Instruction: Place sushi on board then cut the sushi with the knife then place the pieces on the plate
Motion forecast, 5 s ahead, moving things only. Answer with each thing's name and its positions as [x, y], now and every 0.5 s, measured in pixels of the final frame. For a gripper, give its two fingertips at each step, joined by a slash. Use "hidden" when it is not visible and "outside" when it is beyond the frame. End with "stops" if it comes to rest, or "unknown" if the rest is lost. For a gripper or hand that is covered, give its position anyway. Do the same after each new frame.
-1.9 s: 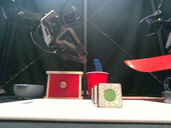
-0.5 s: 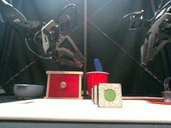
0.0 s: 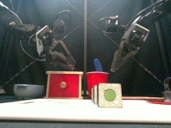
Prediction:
sushi piece with red centre: [98, 94] [98, 94] [99, 91] [107, 88] [120, 85] [123, 91] [123, 95] stops
sushi piece with green centre: [101, 95] [101, 95] [101, 95] [101, 95] [101, 95] [101, 95] [101, 95] [101, 95] [101, 95] [101, 94] [106, 88]
robot's left gripper: [67, 70]/[67, 64] [67, 71]/[67, 65] [66, 71]/[65, 66] [65, 72]/[65, 66] [65, 73]/[64, 67] [64, 75]/[64, 70] [64, 75]/[64, 70] [64, 75]/[64, 70] [63, 76]/[63, 71] stops
robot's right gripper: [114, 63]/[110, 68] [94, 78]/[93, 80] [94, 88]/[94, 88] [106, 67]/[105, 69] [116, 78]/[118, 80] [118, 93]/[120, 93] [116, 77]/[118, 79] [107, 66]/[105, 72] [97, 74]/[96, 79] [97, 84]/[96, 87] [102, 77]/[101, 80]

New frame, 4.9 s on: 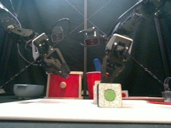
sushi piece with green centre: [103, 88] [124, 86] [137, 89] [138, 95] stops
sushi piece with red centre: [103, 95] [103, 95] [103, 95] [103, 95] [103, 95] [103, 95] [107, 93] [124, 84] [141, 84] [148, 91] [150, 95]
robot's left gripper: [62, 77]/[62, 72] [62, 78]/[61, 74] [62, 79]/[62, 75] [62, 79]/[62, 75] stops
robot's right gripper: [99, 82]/[98, 84] [122, 73]/[122, 75] [131, 90]/[132, 90] [122, 80]/[124, 82] [106, 63]/[103, 70] [101, 74]/[98, 80] [101, 87]/[98, 90] [116, 67]/[115, 71] [140, 87]/[141, 87] [145, 92]/[146, 93] [135, 80]/[137, 82]

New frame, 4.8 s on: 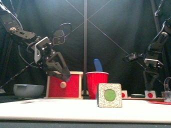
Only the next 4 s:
sushi piece with green centre: [110, 95] [110, 95] [110, 95] [110, 95] [111, 88] [117, 77] [129, 81] [135, 92] [135, 94]
robot's right gripper: [143, 90]/[145, 91] [121, 52]/[120, 60] [123, 40]/[117, 56] [111, 61]/[104, 75] [101, 78]/[98, 85] [112, 65]/[111, 69] [122, 78]/[124, 79] [128, 93]/[130, 92] [126, 92]/[130, 92]

